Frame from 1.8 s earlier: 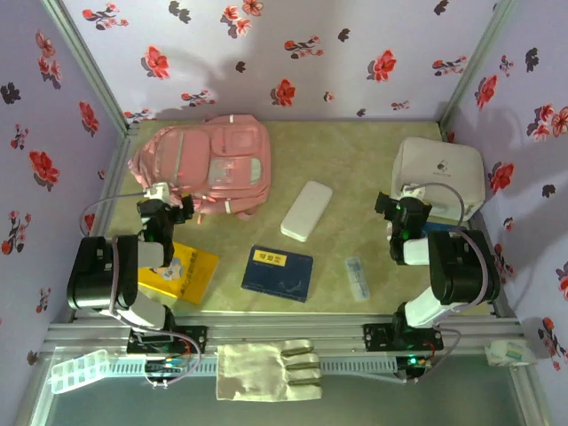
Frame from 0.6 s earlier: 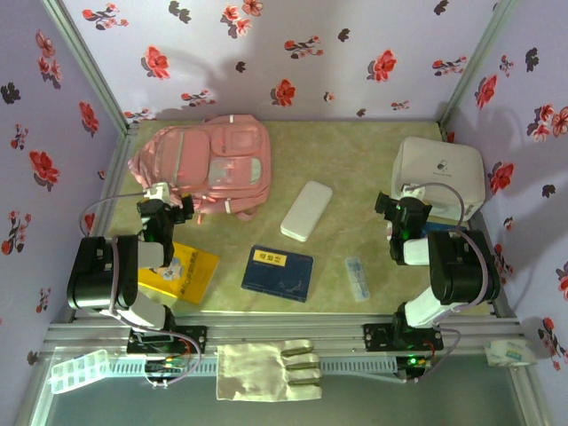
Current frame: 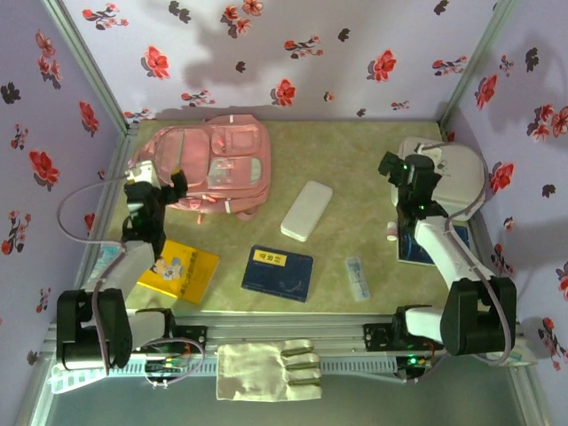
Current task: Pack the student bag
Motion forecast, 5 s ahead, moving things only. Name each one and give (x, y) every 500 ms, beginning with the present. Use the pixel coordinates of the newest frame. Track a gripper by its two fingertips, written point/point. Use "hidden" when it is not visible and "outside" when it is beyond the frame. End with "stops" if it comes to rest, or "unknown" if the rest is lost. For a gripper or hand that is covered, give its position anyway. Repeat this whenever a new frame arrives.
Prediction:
pink backpack: (206, 165) (206, 165) (213, 164) (219, 163) (226, 162) (230, 164) (230, 165) (232, 166) (234, 167) (239, 170) (243, 172)
white pencil case: (306, 211) (306, 211) (306, 211) (306, 211) (306, 211) (306, 211) (306, 211) (306, 211) (307, 213) (312, 221) (317, 227)
robot's left gripper: (143, 178)/(175, 171) (169, 174)/(195, 164) (181, 158)/(206, 148) (175, 171)/(198, 162) (205, 181)/(229, 176) (212, 171)/(237, 172) (210, 183)/(231, 181) (232, 195)/(252, 197) (209, 181)/(229, 187) (227, 194)/(246, 196) (237, 189)/(258, 195)
robot's right gripper: (394, 157)/(424, 171) (318, 177)/(346, 184) (238, 193)/(261, 193) (222, 193)/(243, 194) (263, 164)/(284, 170) (281, 166)/(302, 173) (265, 178)/(281, 184) (266, 160)/(282, 167) (276, 163)/(291, 171) (279, 180)/(294, 190) (294, 190)/(310, 200)

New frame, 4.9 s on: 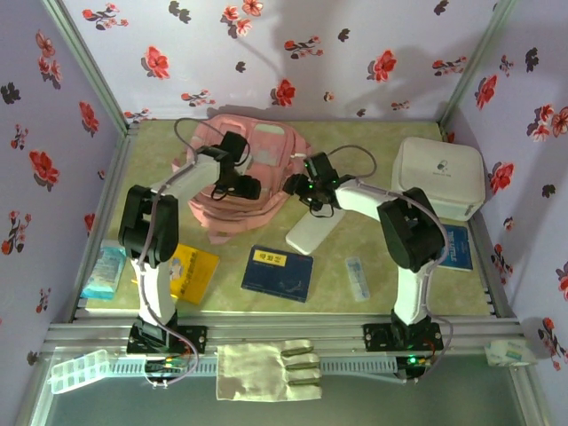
pink backpack: (243, 172) (244, 172) (245, 171) (245, 169) (248, 169) (249, 172) (252, 172) (255, 172) stops
robot's left gripper: (233, 192)/(254, 195) (249, 187)/(263, 198) (252, 192)/(260, 201) (256, 187)/(257, 187) (246, 158)/(247, 159) (245, 164)/(245, 164) (245, 164)/(246, 164) (249, 160)/(250, 160) (263, 163)/(263, 163) (268, 167)/(269, 167) (265, 162)/(266, 162)
robot's right gripper: (289, 189)/(304, 199) (300, 184)/(317, 192) (302, 187)/(319, 195) (304, 185)/(321, 190) (307, 173)/(321, 171) (303, 178)/(311, 174) (294, 181)/(301, 177) (299, 186)/(299, 185) (284, 206)/(284, 206) (271, 214)/(273, 213) (305, 184)/(325, 186)

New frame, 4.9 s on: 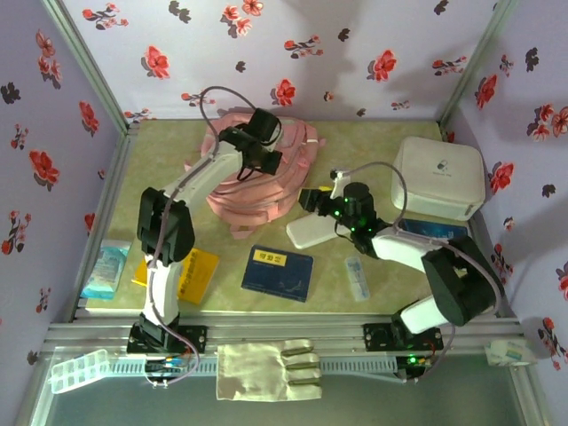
robot's left gripper: (267, 164)/(268, 165) (262, 158)/(263, 158) (265, 163)/(265, 163) (255, 163)/(269, 165) (249, 204)/(263, 203) (260, 212)/(269, 211) (265, 207)/(270, 207) (264, 206)/(265, 206) (245, 213)/(245, 213) (250, 208)/(251, 208) (268, 201)/(268, 201)
robot's right gripper: (301, 191)/(319, 189) (302, 168)/(316, 179) (287, 161)/(294, 176) (280, 167)/(284, 177) (279, 169)/(280, 172) (278, 171)/(279, 173) (278, 171)/(279, 173) (279, 171)/(280, 173) (288, 174)/(289, 176) (302, 165)/(310, 175) (315, 180)/(325, 193)

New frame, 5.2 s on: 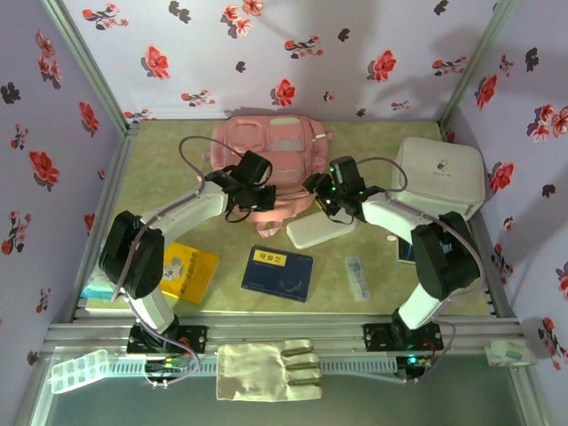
pink backpack: (267, 168) (267, 167) (268, 166) (268, 165) (269, 164) (269, 163) (271, 162) (274, 162) (278, 162) (275, 164) (271, 165)
robot's left gripper: (270, 203)/(270, 203) (270, 203)/(271, 203) (264, 206)/(264, 206) (252, 207)/(252, 207) (269, 199)/(269, 199) (275, 196)/(275, 196) (275, 195)/(275, 195) (265, 203)/(265, 203) (244, 203)/(244, 203) (226, 186)/(226, 186) (204, 180)/(215, 178)
robot's right gripper: (307, 186)/(317, 200) (304, 190)/(309, 196) (311, 187)/(311, 187) (310, 176)/(318, 183) (305, 181)/(318, 196) (299, 197)/(307, 212) (299, 201)/(300, 203) (312, 195)/(313, 196) (319, 192)/(320, 194) (315, 192)/(316, 193) (292, 190)/(302, 200)

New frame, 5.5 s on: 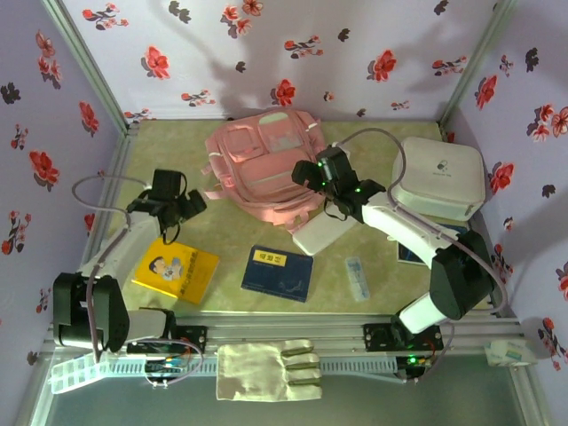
yellow book: (177, 270) (190, 256) (202, 242) (208, 236) (208, 236) (208, 236) (208, 236) (211, 231) (213, 226) (212, 225) (204, 200)
robot's left gripper: (168, 219)/(195, 203) (167, 253)/(191, 232) (200, 232)/(222, 215) (212, 220)/(235, 204) (174, 239)/(198, 220) (176, 250)/(200, 231) (183, 250)/(204, 234) (186, 251)/(206, 236) (195, 228)/(207, 218) (203, 228)/(207, 224) (194, 208)/(196, 207)
robot's right gripper: (301, 170)/(328, 180) (306, 170)/(336, 177) (299, 173)/(327, 180) (280, 185)/(307, 189) (236, 212)/(256, 210) (228, 225)/(241, 223) (229, 228)/(238, 227) (229, 228)/(237, 227) (232, 225)/(240, 225) (232, 226)/(240, 225) (231, 206)/(248, 207)

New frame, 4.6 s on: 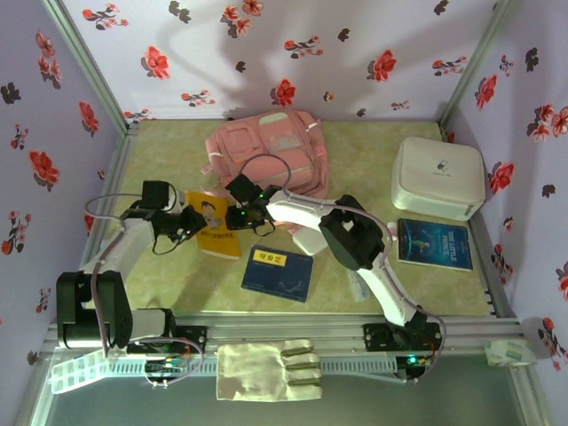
yellow book: (212, 225) (202, 193) (224, 160) (232, 144) (233, 142) (244, 149) (302, 149) (334, 160) (343, 167) (343, 169) (349, 169)
robot's left gripper: (203, 226)/(205, 225) (194, 199)/(196, 197) (220, 165)/(221, 162) (226, 148)/(227, 145) (227, 146)/(228, 144) (227, 158)/(229, 145) (226, 172)/(244, 157) (262, 170)/(289, 178) (275, 181)/(290, 192) (275, 182)/(284, 189) (279, 175)/(280, 176)
robot's right gripper: (231, 225)/(240, 224) (238, 194)/(258, 197) (262, 168)/(274, 184) (258, 158)/(262, 178) (252, 154)/(254, 166) (256, 161)/(257, 164) (310, 162)/(311, 163) (345, 173)/(347, 175) (346, 178)/(348, 180) (346, 179)/(348, 181) (352, 176)/(355, 178)

